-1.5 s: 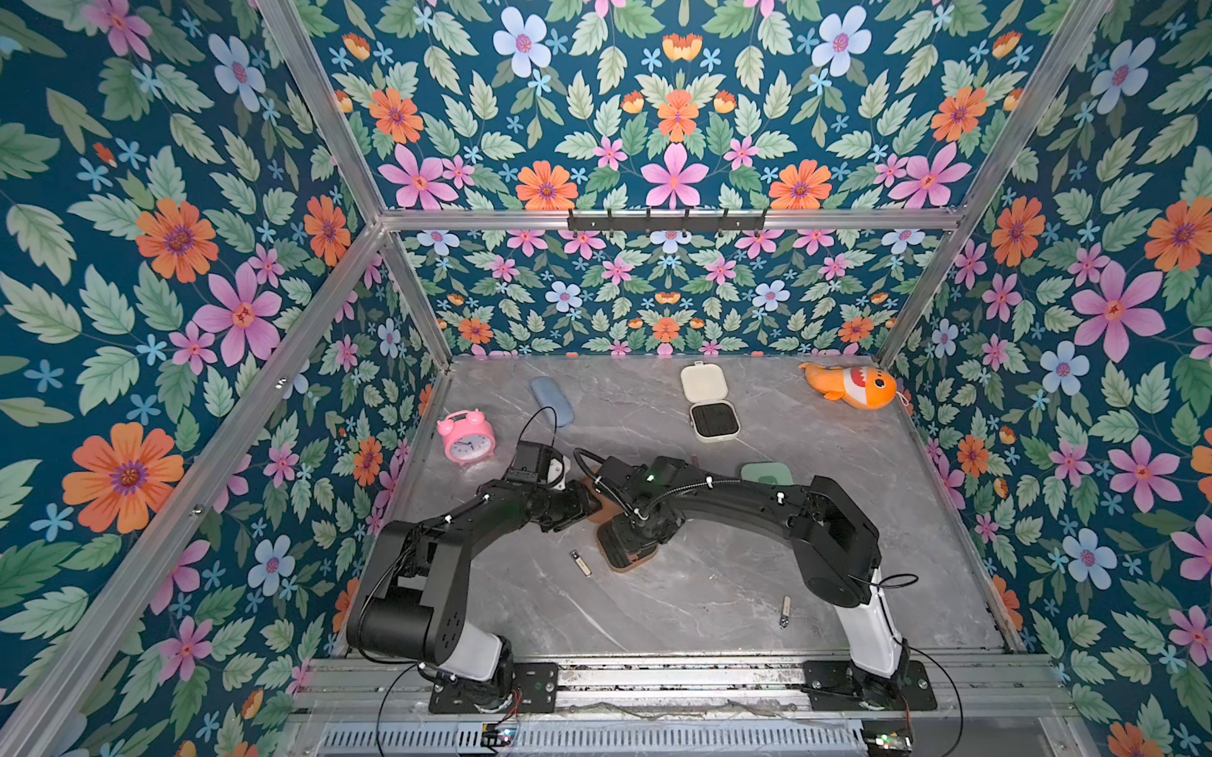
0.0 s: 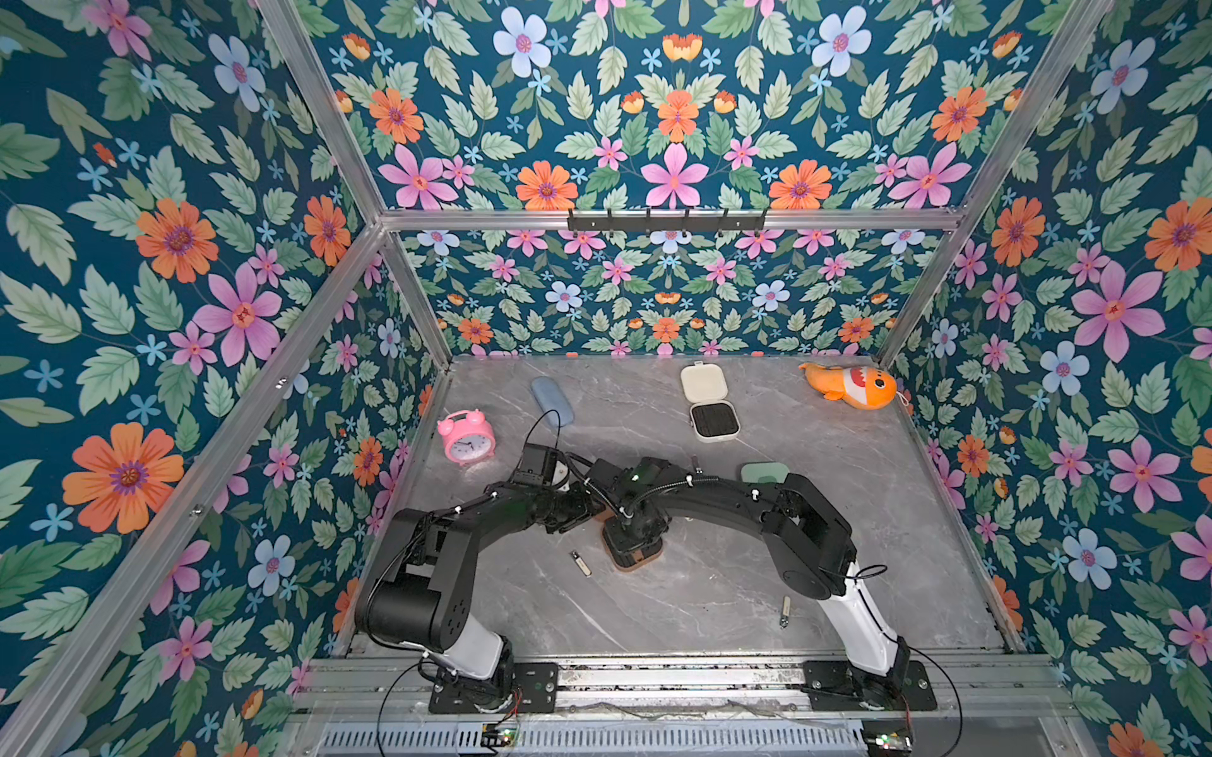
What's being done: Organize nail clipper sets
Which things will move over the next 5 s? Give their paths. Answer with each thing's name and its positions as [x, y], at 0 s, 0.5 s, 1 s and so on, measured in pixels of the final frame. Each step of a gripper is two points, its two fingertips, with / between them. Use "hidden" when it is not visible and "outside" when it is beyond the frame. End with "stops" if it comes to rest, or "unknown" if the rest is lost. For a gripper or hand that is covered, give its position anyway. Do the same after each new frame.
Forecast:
brown clipper case: [619, 520] [623, 518] [628, 516] [635, 515] [642, 516] stops
robot's left gripper: [589, 516]/[604, 507] [590, 516]/[605, 508] [591, 514]/[606, 505] [577, 489]/[592, 480] [578, 470]/[593, 460] [580, 484]/[594, 474] stops
robot's right gripper: [628, 546]/[635, 543] [633, 551]/[640, 548] [637, 550]/[644, 547] [638, 549]/[645, 546] [654, 551]/[663, 546] [655, 544]/[670, 537] [656, 537]/[664, 534] [662, 549]/[667, 547] stops

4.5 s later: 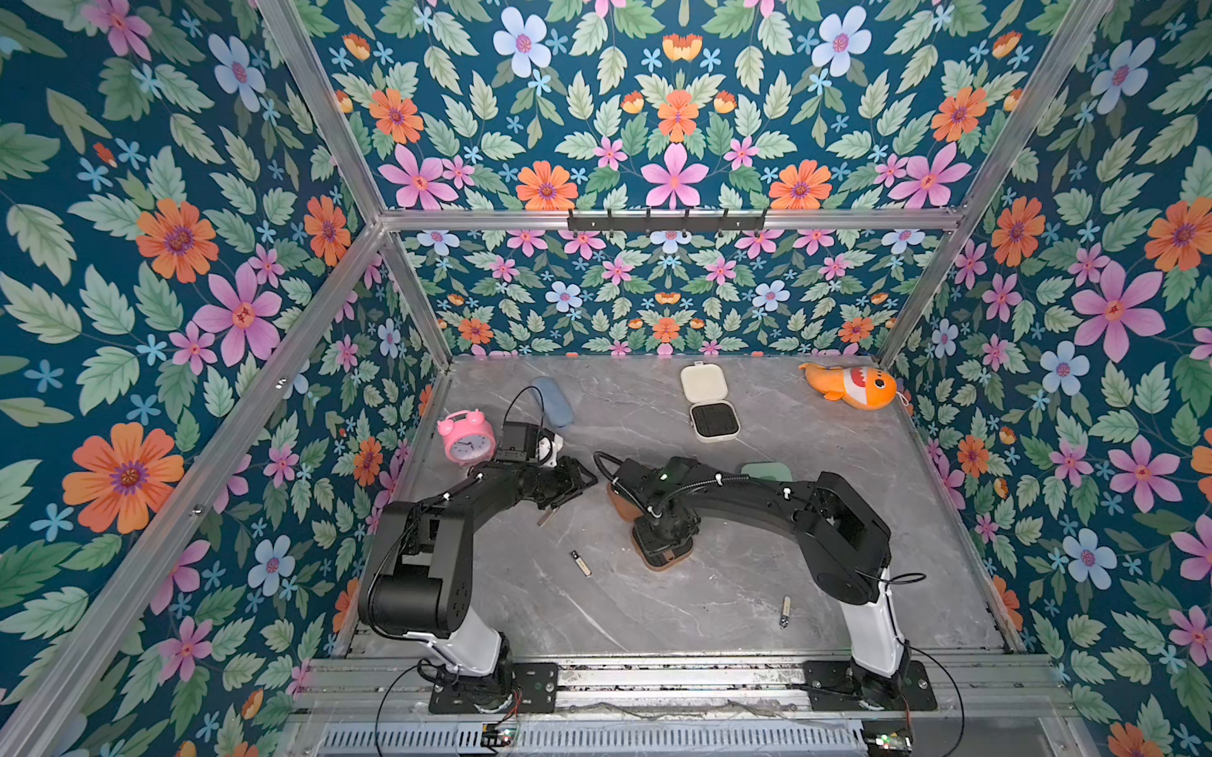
robot's left gripper: [582, 489]/[596, 480] [582, 491]/[596, 481] [582, 490]/[596, 480] [581, 494]/[596, 484] [581, 491]/[595, 481] [563, 490]/[582, 480] [541, 502]/[567, 495] [554, 506]/[576, 501] [554, 513]/[576, 508] [554, 500]/[578, 494] [558, 496]/[581, 489]
robot's right gripper: [661, 546]/[664, 545] [664, 553]/[667, 552] [664, 553]/[667, 552] [664, 555]/[667, 554] [660, 547]/[664, 546] [642, 506]/[661, 500] [656, 510]/[678, 505] [695, 479]/[720, 480] [693, 465]/[720, 467] [692, 460]/[714, 461] [700, 473]/[704, 473]

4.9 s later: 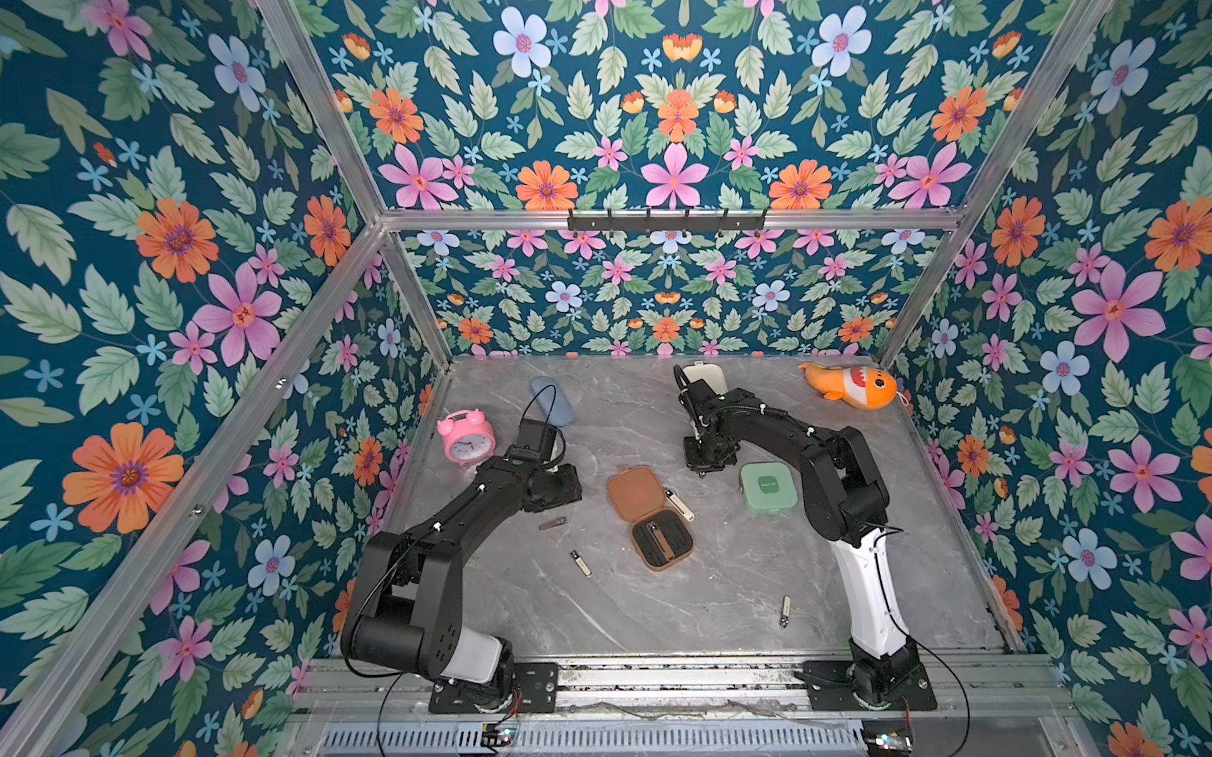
brown nail clipper: [701, 469] [714, 511] [723, 538] stops
robot's left gripper: [557, 496]/[580, 490] [570, 486]/[591, 479] [581, 484]/[601, 478] [582, 490]/[602, 483] [583, 490]/[602, 484] [584, 491]/[602, 484] [590, 490]/[608, 484] [598, 489]/[616, 484] stops
robot's right gripper: [698, 470]/[704, 470] [710, 514]/[714, 514] [715, 549]/[730, 550] [707, 542]/[724, 542] [700, 536]/[719, 535] [712, 535]/[730, 535] [729, 541]/[745, 543] stops

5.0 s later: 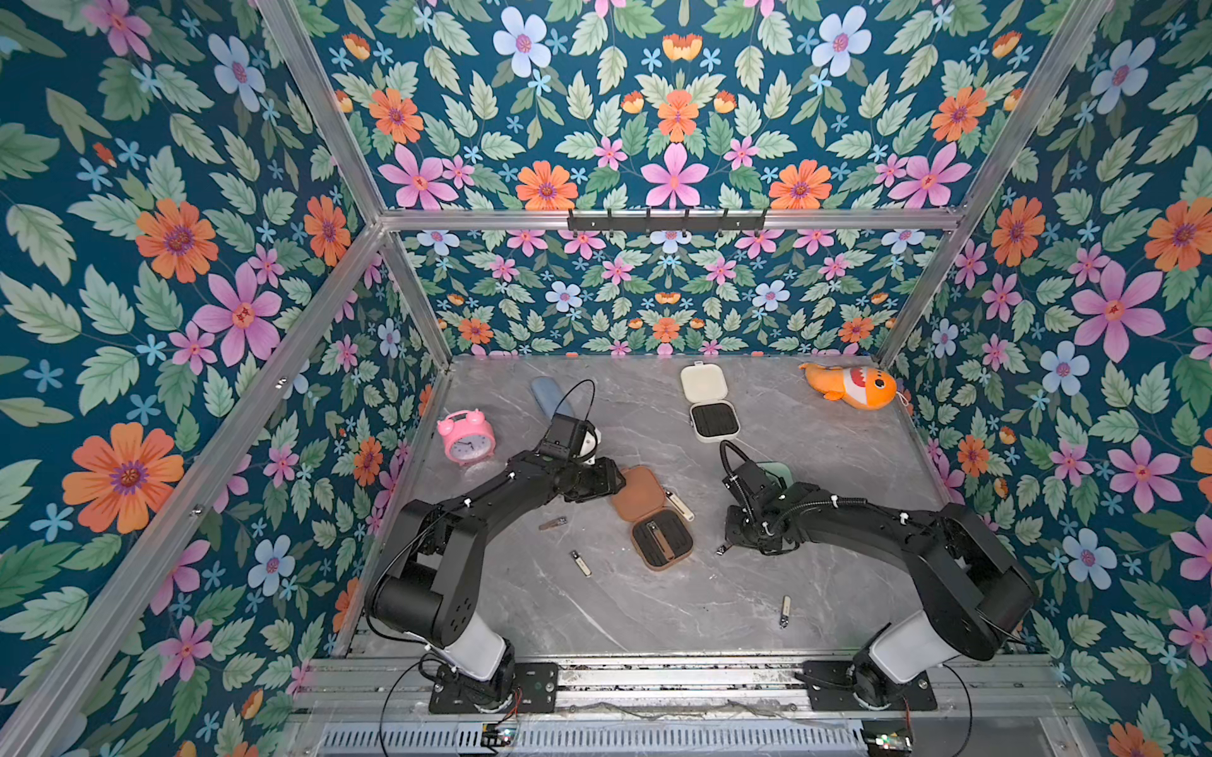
brown nail clipper: [725, 543] [725, 543] [725, 543] [730, 552] [739, 567] [745, 578] [746, 579] [744, 577] [741, 585] [734, 595] [735, 599]
robot's right gripper: [734, 545]/[750, 548] [732, 545]/[748, 549] [729, 545]/[748, 548] [721, 529]/[762, 536] [747, 530]/[789, 540] [754, 581]/[769, 584] [752, 578]/[764, 580] [741, 567]/[752, 568] [727, 575]/[738, 576] [708, 597]/[719, 597] [710, 604]/[722, 605]

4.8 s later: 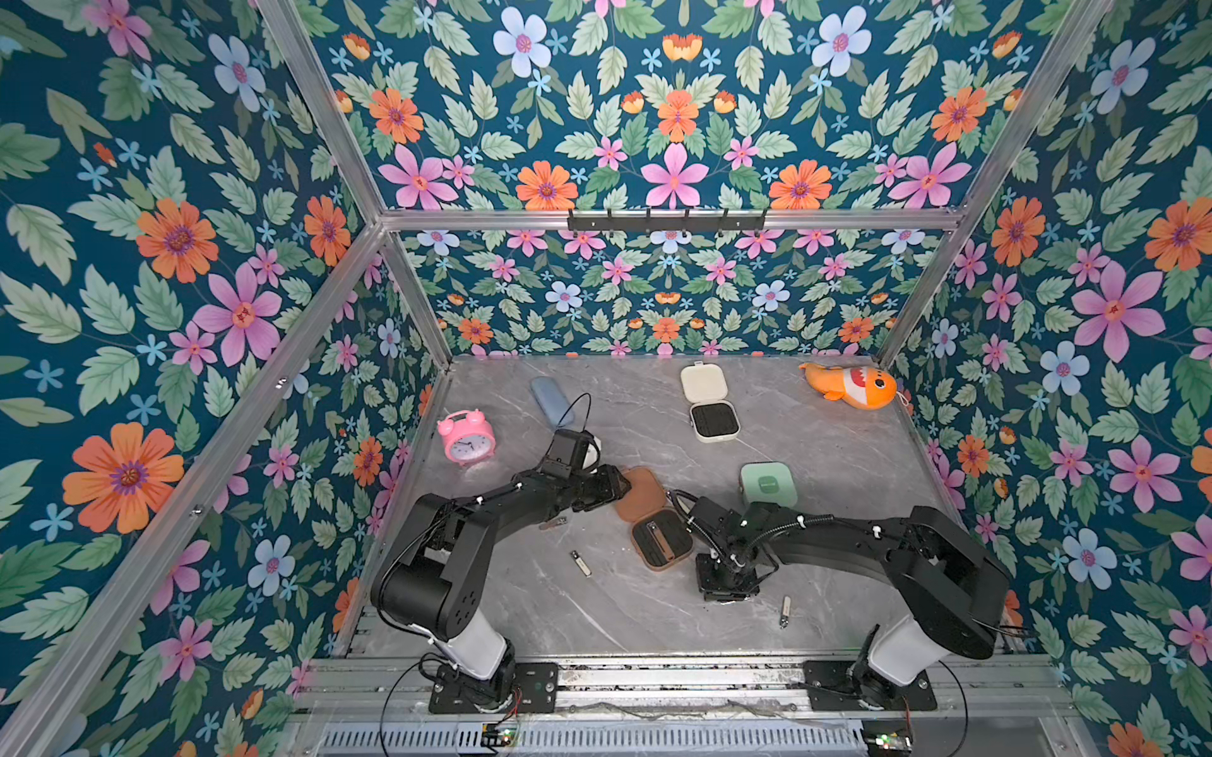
robot's right gripper: [710, 604]/[721, 605] [711, 599]/[726, 600] [718, 588]/[748, 592] [738, 595]/[770, 606] [726, 580]/[750, 586] [738, 588]/[753, 590] [736, 585]/[743, 585] [708, 539]/[713, 538] [672, 515]/[676, 514] [663, 523]/[667, 521] [664, 533]/[668, 531]

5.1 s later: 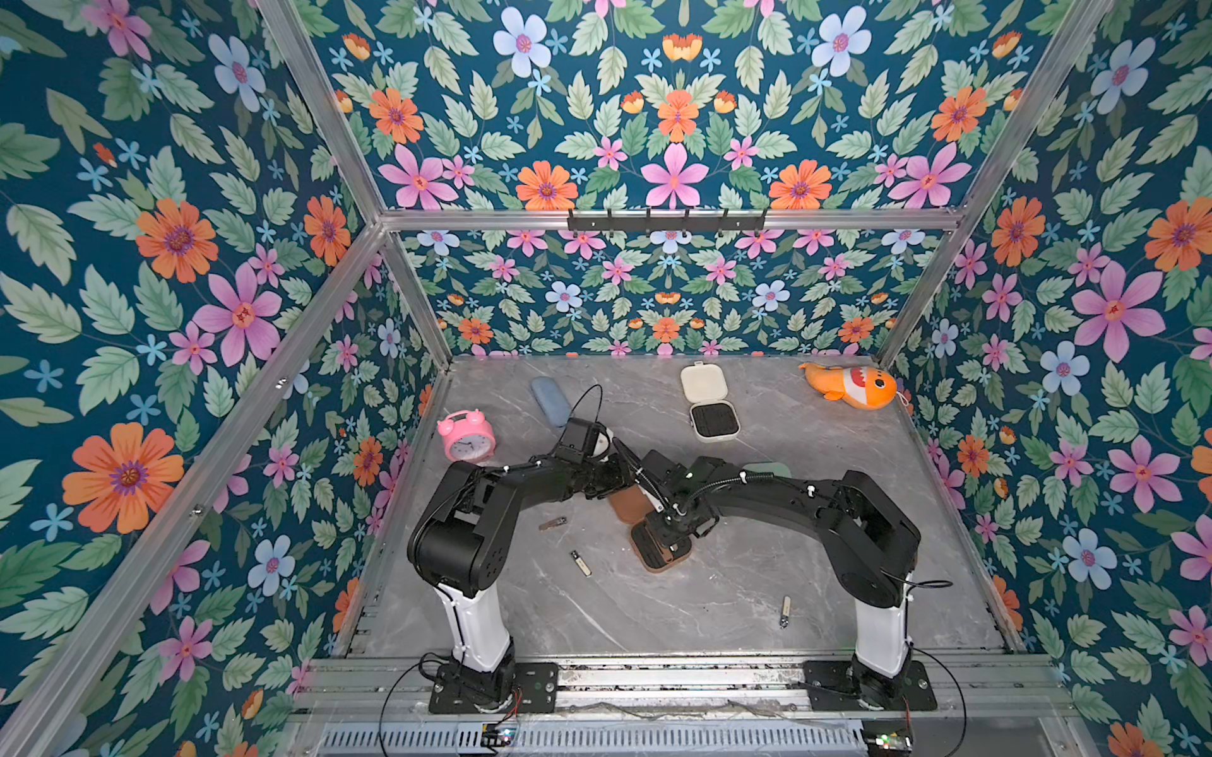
brown nail clipper: [553, 522] [553, 522] [553, 522] [553, 522] [553, 522] [553, 522] [556, 528] [567, 534] [573, 533] stops
robot's left gripper: [624, 483]/[640, 476] [623, 484]/[638, 478] [622, 485]/[638, 478] [623, 486]/[638, 479] [618, 462]/[636, 456] [555, 499]/[579, 489] [551, 522]/[576, 510] [569, 524]/[587, 518] [565, 527]/[579, 525] [568, 529]/[576, 528] [578, 514]/[583, 514]
robot's right gripper: [665, 535]/[669, 532] [666, 539]/[670, 536] [667, 535]/[676, 530] [663, 520]/[670, 517] [671, 532]/[674, 530] [662, 511]/[673, 506] [671, 513]/[683, 508] [673, 510]/[685, 505] stops

